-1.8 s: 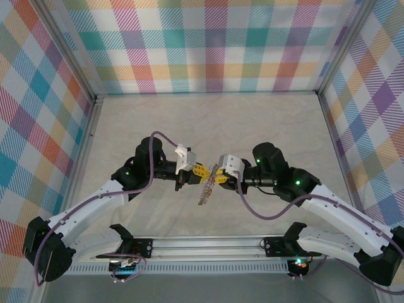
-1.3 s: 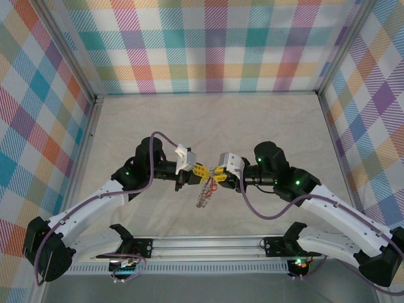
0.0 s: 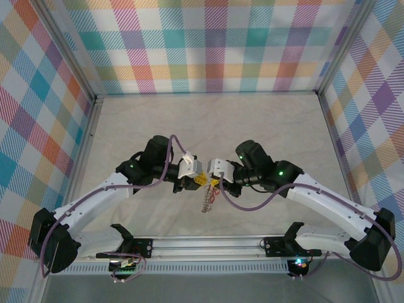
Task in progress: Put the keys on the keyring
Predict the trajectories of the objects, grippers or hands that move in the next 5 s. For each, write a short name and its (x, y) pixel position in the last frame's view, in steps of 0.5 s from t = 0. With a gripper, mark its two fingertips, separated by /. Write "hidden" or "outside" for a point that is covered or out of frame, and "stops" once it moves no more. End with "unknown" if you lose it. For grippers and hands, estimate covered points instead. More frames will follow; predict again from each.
metal disc with keyrings: (208, 193) (207, 192) (207, 192) (207, 191) (206, 191) (201, 187) (201, 191) (207, 193) (204, 193) (206, 194) (206, 191)
key with red labelled tag: (211, 196) (211, 195) (211, 194) (211, 193) (208, 192) (206, 188) (206, 198) (208, 195) (206, 198) (210, 199) (208, 194)
key with red tag: (216, 191) (215, 193) (214, 194) (213, 196) (210, 194) (208, 194) (213, 193) stops
robot's left gripper: (206, 180)/(206, 184) (207, 178)/(207, 181) (209, 181)/(209, 181) (210, 179)/(210, 180) (211, 179)/(211, 179) (211, 176)/(211, 177) (206, 180)/(206, 181) (204, 182)/(204, 184) (204, 182)/(204, 183) (207, 182)/(207, 185) (208, 180)/(208, 185)

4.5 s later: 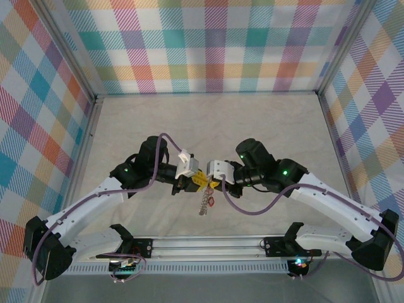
key with red labelled tag: (210, 199) (208, 194) (209, 192) (210, 190) (206, 190) (203, 191) (204, 189) (203, 189) (205, 196) (206, 193) (206, 193)
robot's left gripper: (207, 182)/(207, 185) (208, 180)/(208, 185) (207, 181)/(207, 181) (206, 175)/(206, 175) (207, 176)/(207, 176) (205, 177)/(205, 177) (205, 178)/(205, 178) (204, 177)/(204, 181) (205, 179)/(204, 182) (204, 180)/(204, 180) (205, 178)/(205, 179)
robot's right gripper: (211, 184)/(211, 184) (211, 183)/(211, 182) (210, 183)/(210, 183) (211, 182)/(212, 176) (209, 180)/(210, 175) (208, 181)/(208, 177) (208, 180)/(208, 178) (207, 181)/(207, 181) (205, 182)/(205, 182) (208, 185)/(208, 177) (209, 183)/(209, 178)

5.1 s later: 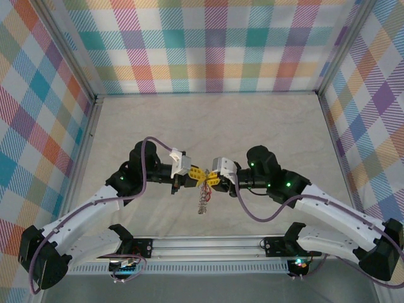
metal disc with keyrings: (204, 191) (193, 185) (209, 190) (206, 186) (198, 186) (203, 192) (206, 195) (205, 194) (203, 194) (201, 196) (203, 191)
key with red labelled tag: (206, 193) (196, 189) (206, 190) (206, 187) (201, 186) (207, 193) (209, 197) (206, 196) (204, 198) (203, 201) (206, 198)
robot's left gripper: (206, 178)/(206, 178) (206, 176)/(206, 176) (207, 175)/(207, 175) (207, 175)/(207, 175) (207, 175)/(207, 176) (202, 178)/(201, 184) (204, 183)/(203, 189) (206, 179)/(206, 184) (205, 183)/(205, 183) (204, 184)/(204, 185) (207, 181)/(207, 181)

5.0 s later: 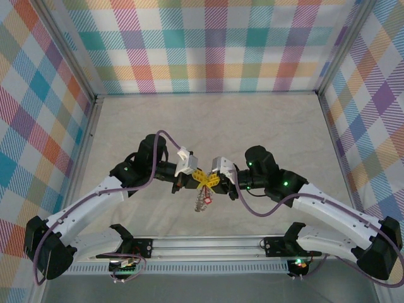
metal disc with keyrings: (203, 191) (189, 189) (202, 187) (206, 187) (206, 189) (205, 188) (202, 188) (202, 189) (201, 190) (200, 193) (197, 195)
key with red labelled tag: (206, 198) (196, 187) (203, 189) (205, 186) (205, 187) (204, 188) (200, 187) (201, 187) (199, 188) (201, 197) (196, 199)
robot's left gripper: (207, 181)/(207, 181) (206, 177)/(206, 177) (206, 174)/(206, 174) (205, 174)/(205, 174) (206, 175)/(206, 175) (207, 176)/(207, 176) (207, 176)/(207, 176) (207, 176)/(207, 176) (206, 176)/(206, 176) (199, 180)/(199, 184) (195, 185)/(195, 191)
robot's right gripper: (206, 185)/(207, 183) (201, 185)/(202, 179) (206, 184)/(208, 176) (208, 186)/(210, 178) (209, 182)/(210, 175) (207, 181)/(208, 174) (205, 181)/(206, 175) (205, 180)/(205, 176) (204, 178)/(204, 178) (204, 183)/(204, 183) (202, 183)/(202, 183)

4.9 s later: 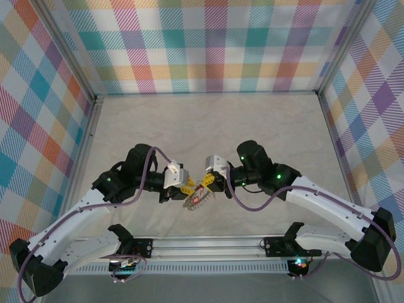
key with red labelled tag: (196, 199) (196, 198) (197, 198) (197, 198) (198, 199) (199, 198) (199, 196) (196, 187) (198, 192) (199, 193) (198, 190)
robot's left gripper: (194, 186)/(194, 192) (197, 183)/(197, 188) (196, 179)/(196, 184) (198, 180)/(198, 184) (200, 183)/(200, 183) (199, 184)/(199, 184) (199, 180)/(199, 180) stops
robot's right gripper: (202, 184)/(203, 184) (202, 183)/(202, 183) (202, 184)/(202, 184) (202, 183)/(202, 183) (201, 184)/(201, 184) (207, 188)/(207, 181) (202, 192)/(204, 181) (198, 187)/(199, 181) (204, 181)/(204, 180) (205, 178)/(205, 177) (205, 175)/(205, 174)

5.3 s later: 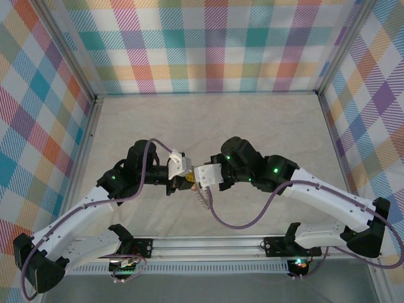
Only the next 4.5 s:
metal disc with keyrings: (202, 191) (210, 192) (230, 191) (215, 193) (209, 191) (203, 189) (199, 187) (205, 184) stops
key with red labelled tag: (195, 187) (208, 190) (230, 193) (220, 197) (212, 190) (204, 183) (200, 178) (208, 177) (208, 181) (208, 181)
key with red tag: (205, 194) (212, 194) (234, 193) (230, 196) (222, 199) (214, 203) (208, 204) (212, 200) (211, 205) (211, 205)
key with red tag: (202, 181) (210, 179) (229, 183) (224, 186) (220, 181) (216, 175) (216, 170) (225, 168) (226, 173) (226, 174)
robot's left gripper: (199, 176)/(200, 180) (186, 159)/(194, 185) (135, 156)/(158, 162) (119, 164)/(141, 157) (115, 172)/(134, 158) (121, 176)/(138, 160) (127, 177)/(143, 161) (130, 176)/(145, 162) (130, 165)/(148, 155) (122, 145)/(144, 142)
robot's right gripper: (203, 171)/(203, 170) (208, 164)/(208, 163) (236, 168)/(235, 167) (228, 175)/(228, 174) (186, 155)/(186, 154) (196, 168)/(196, 168) (214, 169)/(214, 168) (227, 169)/(228, 167) (232, 167)/(240, 150) (248, 144)/(269, 129)

